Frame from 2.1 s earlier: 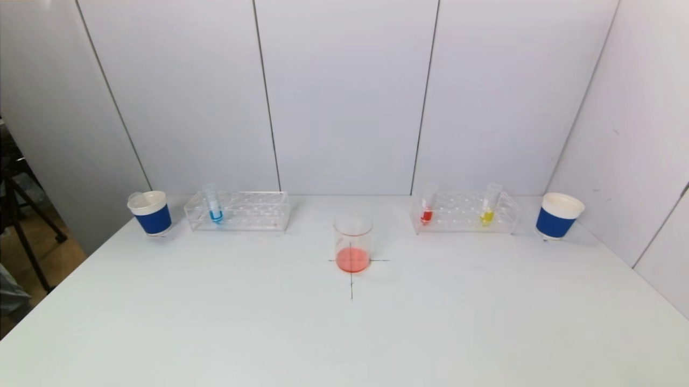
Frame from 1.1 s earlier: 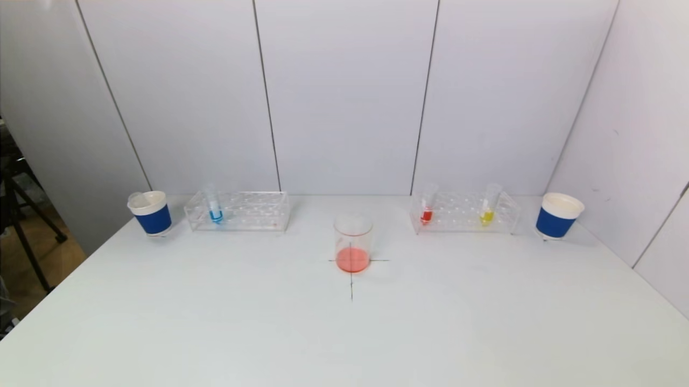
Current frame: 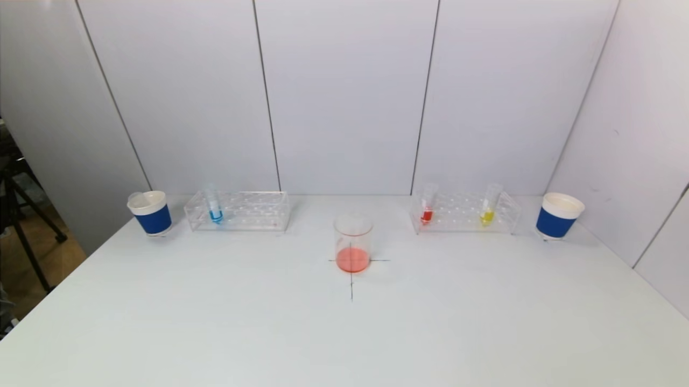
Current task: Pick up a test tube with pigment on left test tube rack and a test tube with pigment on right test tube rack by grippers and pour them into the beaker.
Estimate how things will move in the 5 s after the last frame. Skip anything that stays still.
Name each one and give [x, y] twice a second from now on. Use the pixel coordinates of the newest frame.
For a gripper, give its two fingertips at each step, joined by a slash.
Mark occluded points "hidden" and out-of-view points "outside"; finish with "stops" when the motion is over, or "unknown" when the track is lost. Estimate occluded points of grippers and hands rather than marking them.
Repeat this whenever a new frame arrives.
robot's right gripper: outside [593, 122]/[663, 123] [548, 141]/[606, 142] [524, 163]/[575, 163] [511, 174]/[559, 175] [500, 183]/[546, 183] [493, 187]/[537, 188] [489, 190]/[532, 191] [486, 191]/[528, 193] [484, 189]/[525, 190] [481, 185]/[522, 186]

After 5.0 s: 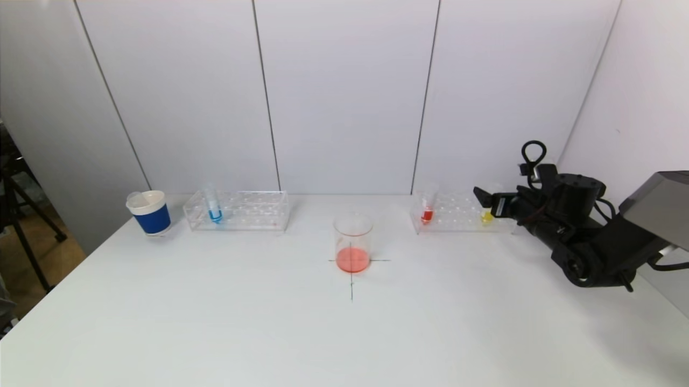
test tube with yellow pigment: [490, 205] [490, 205] [490, 205] [490, 205] [490, 205] [490, 205] [493, 200] [500, 186] [506, 173] [512, 146] [499, 122]
robot's right gripper: [481, 185]/[522, 186] [479, 185]/[519, 186] [477, 187]/[517, 188] [476, 187]/[516, 188] [477, 187]/[514, 187] [490, 187]/[501, 187] [491, 187]/[501, 187] [494, 182]/[504, 182] [502, 162]/[512, 162] [513, 126]/[524, 126] [496, 90]/[508, 88]

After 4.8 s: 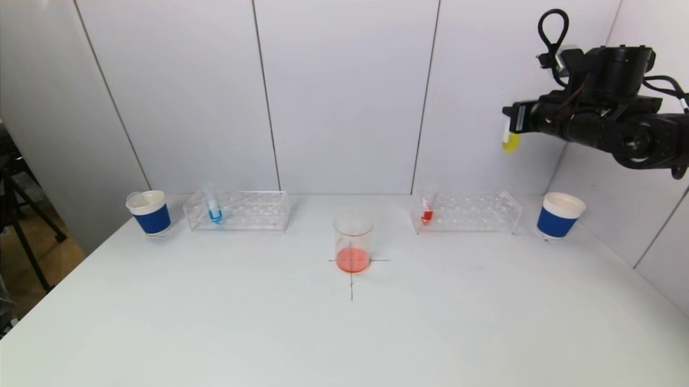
test tube with yellow pigment: [515, 121] [475, 122] [436, 123] [399, 128] [376, 151] [367, 169] [365, 177] [361, 181] stops
robot's right gripper: [509, 103]/[521, 102] [464, 83]/[474, 79] [422, 91]/[430, 83] [384, 119]/[389, 108] [364, 148]/[366, 136] [358, 172]/[359, 160] [358, 179]/[359, 167] [352, 181]/[353, 170] [350, 188]/[350, 178] stops

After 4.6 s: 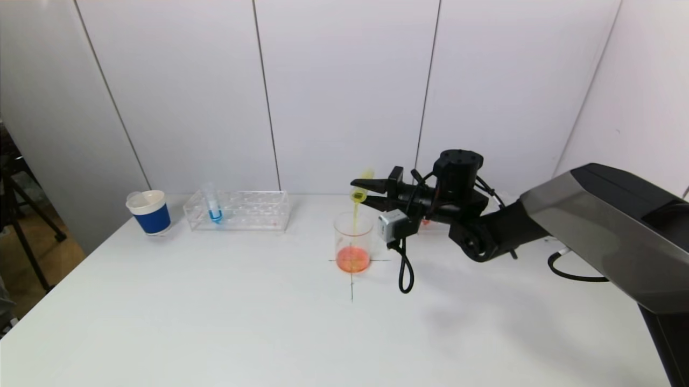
test tube with yellow pigment: [363, 186] [363, 181] [363, 177] [364, 173] [364, 178] [377, 165] [406, 144] [436, 125] [475, 123] [508, 126] [507, 140]
robot's right gripper: [354, 189]/[354, 179] [354, 186]/[353, 176] [355, 180]/[354, 171] [355, 177]/[354, 168] [355, 182]/[354, 172] [368, 165]/[369, 154] [392, 128]/[399, 118] [419, 99]/[429, 91] [463, 92]/[475, 88] [503, 100]/[516, 99] [511, 124]/[522, 123]

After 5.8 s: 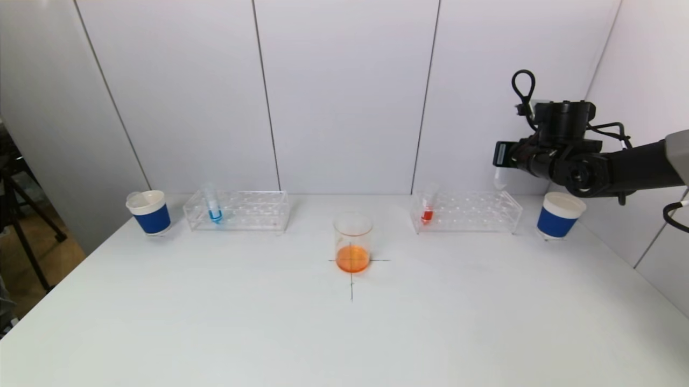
test tube with yellow pigment: [505, 162] [536, 157] [566, 157] [569, 167] [568, 178] [567, 190] [567, 190] [565, 194] [555, 208] stops
robot's right gripper: [504, 144]/[515, 145] [535, 138]/[546, 139] [569, 137]/[581, 138] [575, 150]/[588, 152] [571, 166]/[583, 168] [570, 173]/[582, 175] [570, 173]/[582, 175] [569, 172]/[583, 175] [556, 169]/[598, 176] [553, 158]/[603, 166] [552, 144]/[611, 150]

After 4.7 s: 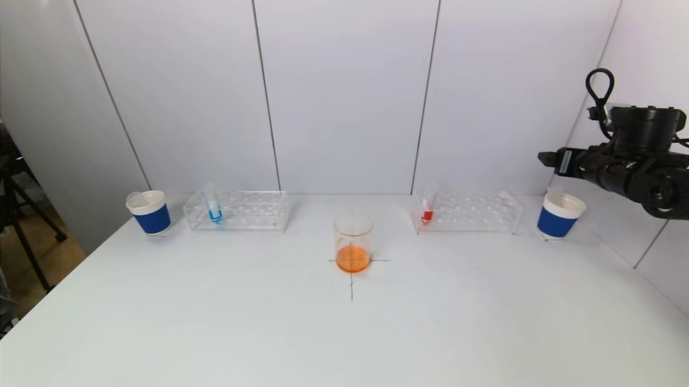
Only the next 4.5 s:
robot's right gripper: [547, 150]/[600, 157] [571, 153]/[638, 158] [649, 195]/outside outside outside outside outside stops

